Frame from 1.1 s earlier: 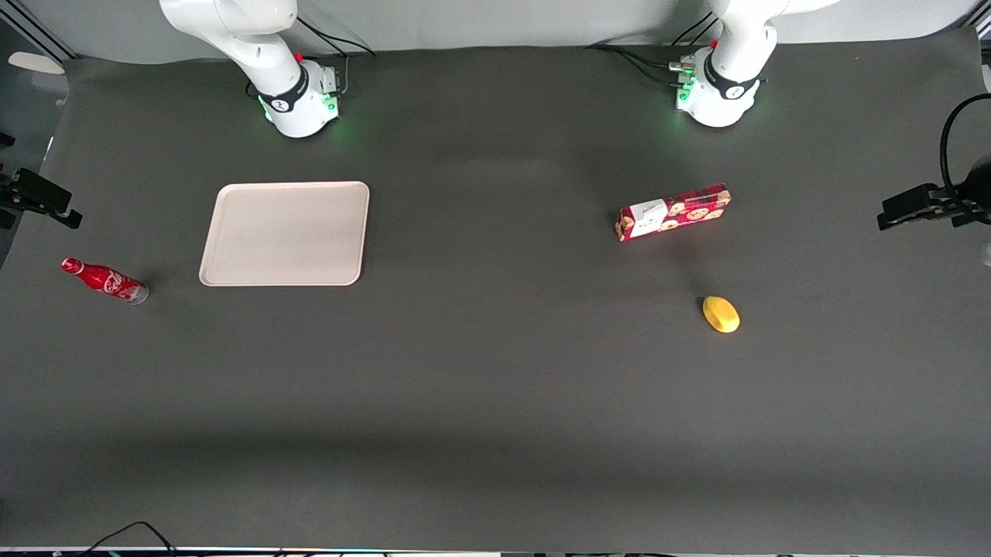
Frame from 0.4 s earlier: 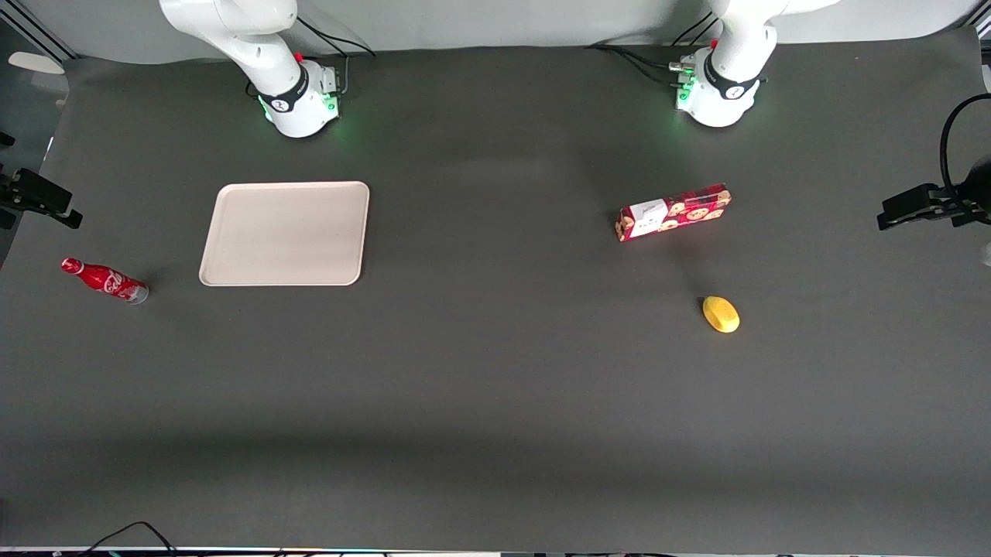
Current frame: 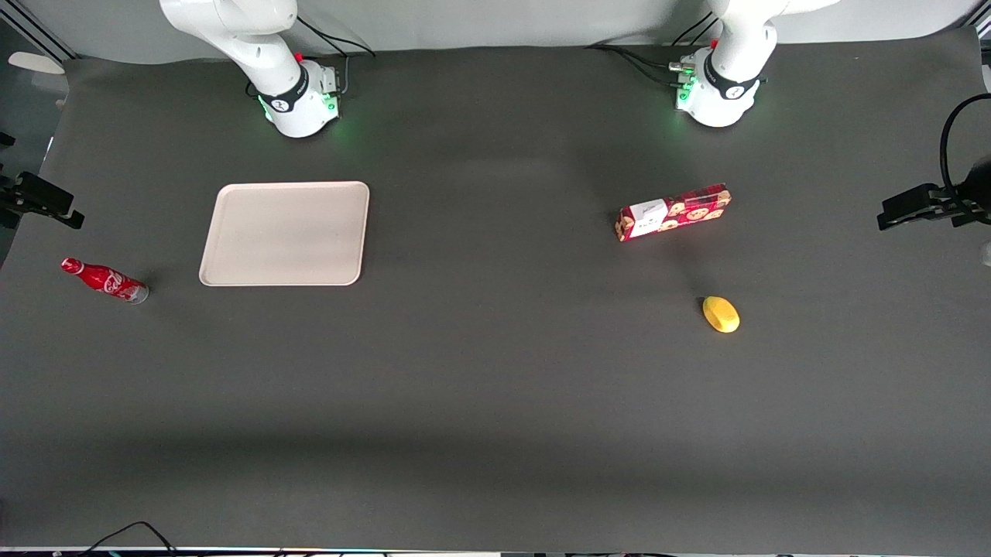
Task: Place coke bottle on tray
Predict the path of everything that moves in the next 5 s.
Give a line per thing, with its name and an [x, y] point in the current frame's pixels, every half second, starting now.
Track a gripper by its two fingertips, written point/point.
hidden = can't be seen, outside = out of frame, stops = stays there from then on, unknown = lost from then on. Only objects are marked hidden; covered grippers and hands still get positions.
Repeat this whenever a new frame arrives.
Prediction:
left gripper: [82, 217]/[77, 227] [80, 223]/[54, 231] [77, 230]/[28, 234] [87, 231]/[35, 240] [93, 238]/[43, 251] [95, 248]/[47, 264] [101, 256]/[55, 274] [102, 262]/[62, 279] [99, 267]/[68, 280] [96, 268]/[73, 279] [95, 269]/[79, 279]

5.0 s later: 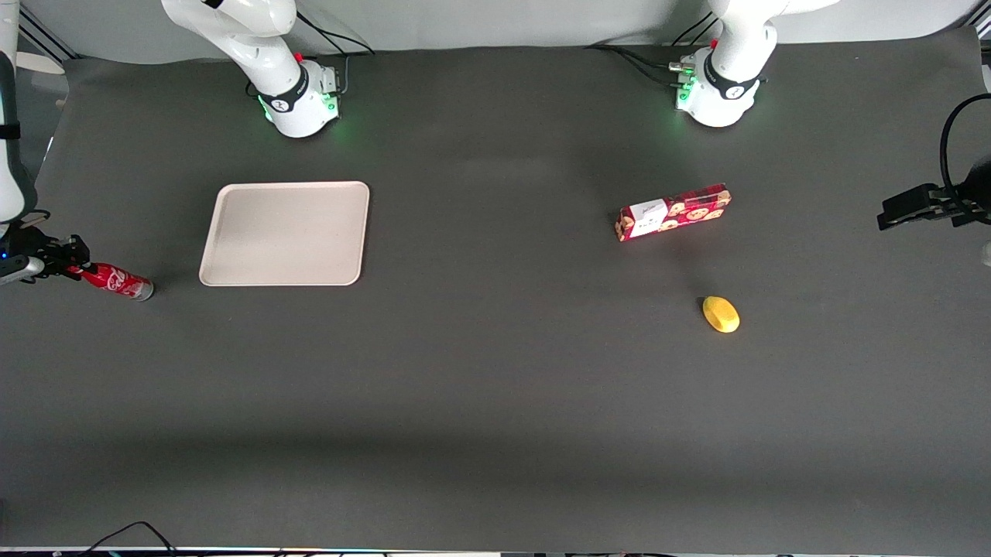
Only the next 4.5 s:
red coke bottle: [113, 280] [78, 274] [59, 249] [131, 249] [198, 248] [209, 238] stops
left gripper: [94, 269]/[79, 278] [51, 264]/[35, 274] [27, 242]/[10, 251] [105, 241]/[91, 249] [178, 239]/[166, 246] [191, 230]/[180, 237] [197, 227]/[188, 235] [199, 221]/[193, 233] [180, 221]/[182, 236] [108, 207]/[111, 227]

